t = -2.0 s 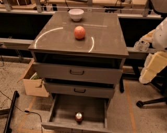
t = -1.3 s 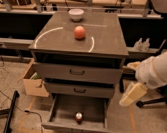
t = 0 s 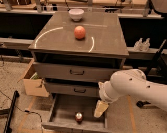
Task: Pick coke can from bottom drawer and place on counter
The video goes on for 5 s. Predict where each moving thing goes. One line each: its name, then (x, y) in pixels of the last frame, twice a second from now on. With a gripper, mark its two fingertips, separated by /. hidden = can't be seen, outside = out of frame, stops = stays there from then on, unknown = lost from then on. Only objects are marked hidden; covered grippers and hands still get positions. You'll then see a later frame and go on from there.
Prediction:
white gripper with yellow fingers: (97, 116)/(99, 83) (97, 117)/(100, 85) (96, 121)/(99, 90) (93, 119)/(96, 91) (89, 118)/(93, 93) (90, 121)/(92, 97) (89, 123)/(92, 99) (89, 124)/(91, 102) (88, 124)/(92, 103) (87, 124)/(91, 103) (85, 123)/(90, 103)

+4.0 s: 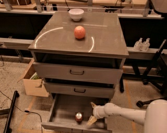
red coke can: (79, 117) (79, 117) (79, 117) (79, 117) (79, 117) (79, 117) (79, 117) (78, 116) (78, 115) (79, 115) (83, 113)
white gripper with yellow fingers: (88, 124)/(92, 103) (87, 124)/(91, 103) (85, 123)/(90, 103) (83, 123)/(89, 104) (81, 121)/(86, 105) (79, 122)/(85, 105) (77, 122)/(81, 107) (75, 120)/(78, 109) (75, 119)/(77, 110) (75, 118)/(78, 110) (79, 115)/(82, 107)

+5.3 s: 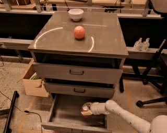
red coke can: (86, 111) (89, 106) (90, 104) (91, 103) (91, 100) (92, 96) (92, 88) (93, 84) (94, 74) (96, 63) (97, 50)
white gripper with yellow fingers: (82, 113)/(85, 104) (85, 109)/(88, 100) (86, 106)/(89, 97) (86, 105)/(89, 95) (86, 103)/(89, 93) (86, 98)/(89, 88) (86, 90)/(89, 79) (87, 86)/(90, 75) (87, 75)/(92, 64) (88, 64)/(93, 53) (90, 51)/(96, 39)

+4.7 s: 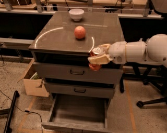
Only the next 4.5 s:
red coke can: (96, 59) (98, 45) (100, 36) (101, 32) (101, 33) (101, 34) stops
white gripper with yellow fingers: (89, 59)/(94, 48) (91, 46)/(96, 35) (92, 37)/(98, 26) (93, 32)/(99, 23) (94, 33)/(99, 24) (93, 34)/(99, 25) (93, 35)/(98, 26) (93, 40)/(106, 24) (95, 44)/(112, 24) (97, 46)/(116, 24)

